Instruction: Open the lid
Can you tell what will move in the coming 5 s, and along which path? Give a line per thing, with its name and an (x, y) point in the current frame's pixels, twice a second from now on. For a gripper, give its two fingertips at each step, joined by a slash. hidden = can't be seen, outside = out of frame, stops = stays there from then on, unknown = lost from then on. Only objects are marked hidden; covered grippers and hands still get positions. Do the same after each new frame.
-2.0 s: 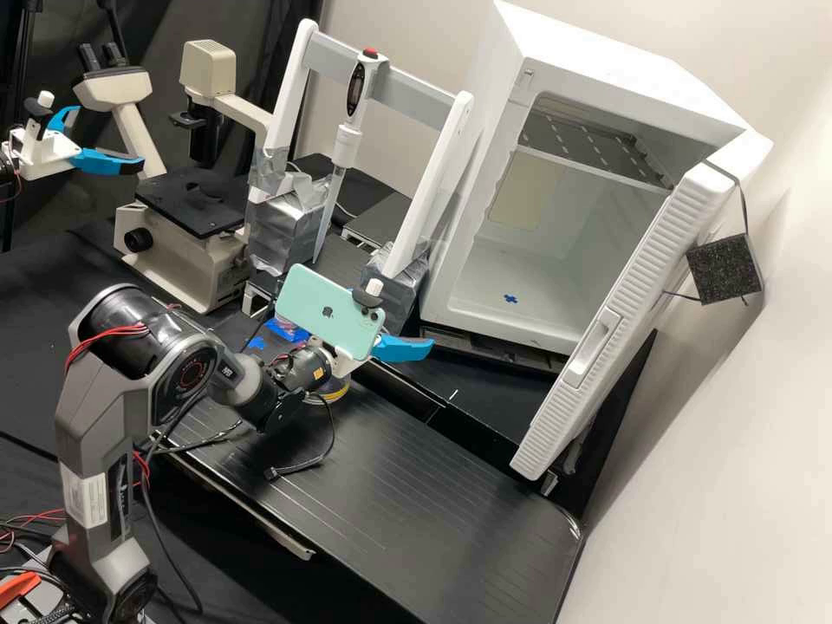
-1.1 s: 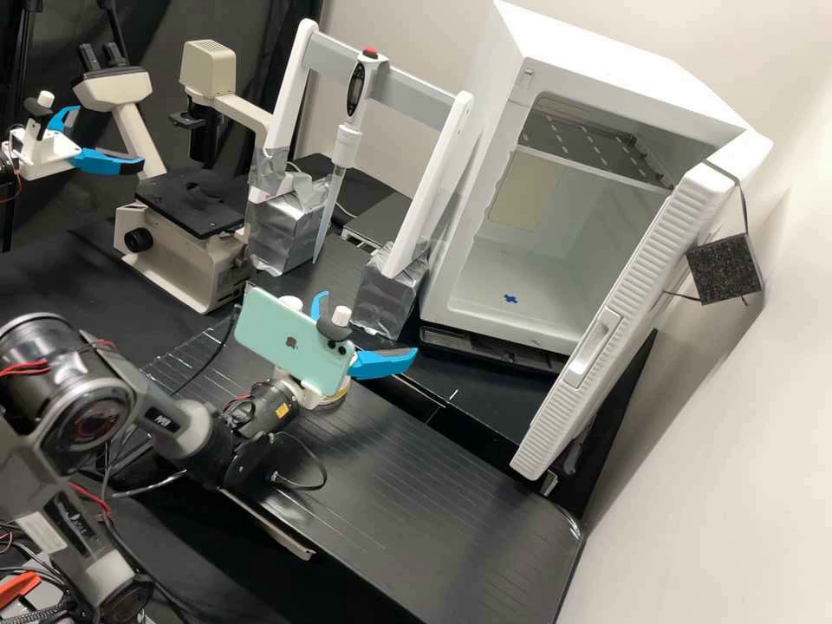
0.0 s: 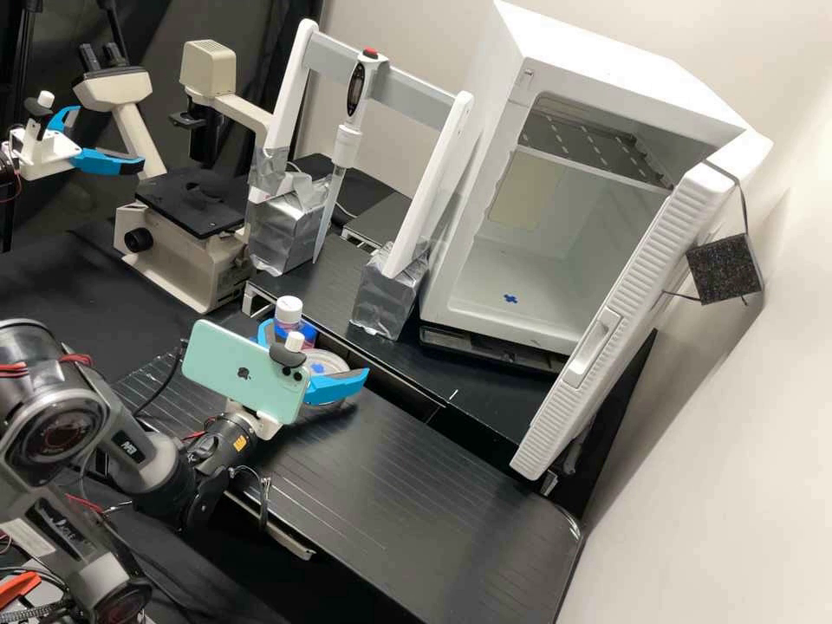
robot's right gripper: (364, 370)/(291, 331) (373, 380)/(302, 339) (372, 376)/(299, 336) (377, 386)/(306, 344) (373, 382)/(302, 342) (371, 386)/(302, 347) (367, 383)/(311, 351) stops

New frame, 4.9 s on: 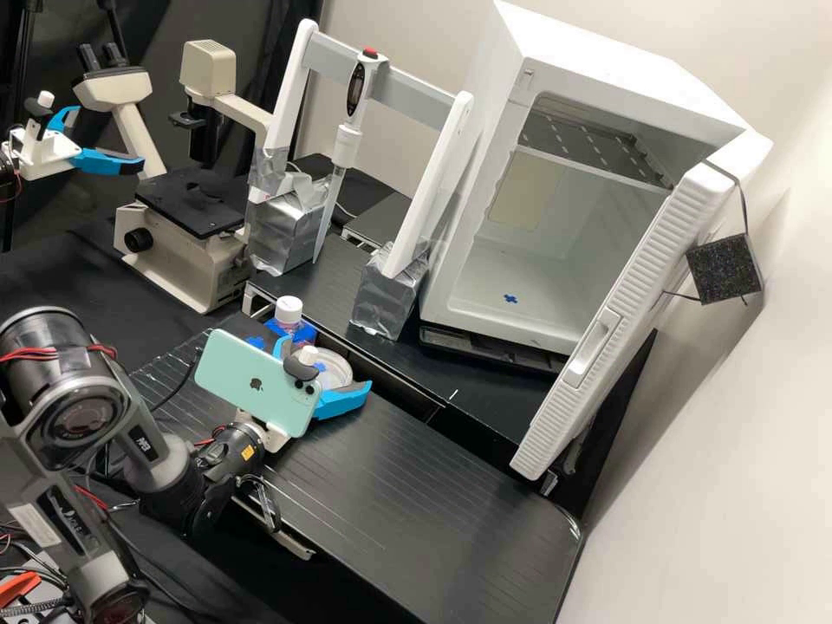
clear petri dish lid with blue mark: (321, 372) (322, 373) (324, 373) (324, 373) (325, 371) (327, 370) (335, 371) (372, 386) (399, 413) (406, 424) (404, 425)
robot's right gripper: (366, 384)/(311, 350) (372, 391)/(303, 348) (377, 394)/(308, 350) (372, 387)/(317, 352) (370, 388)/(315, 352) (368, 387)/(312, 352) (374, 385)/(318, 347) (417, 417)/(367, 365) (439, 443)/(392, 389) (445, 455)/(398, 402) (447, 465)/(389, 399)

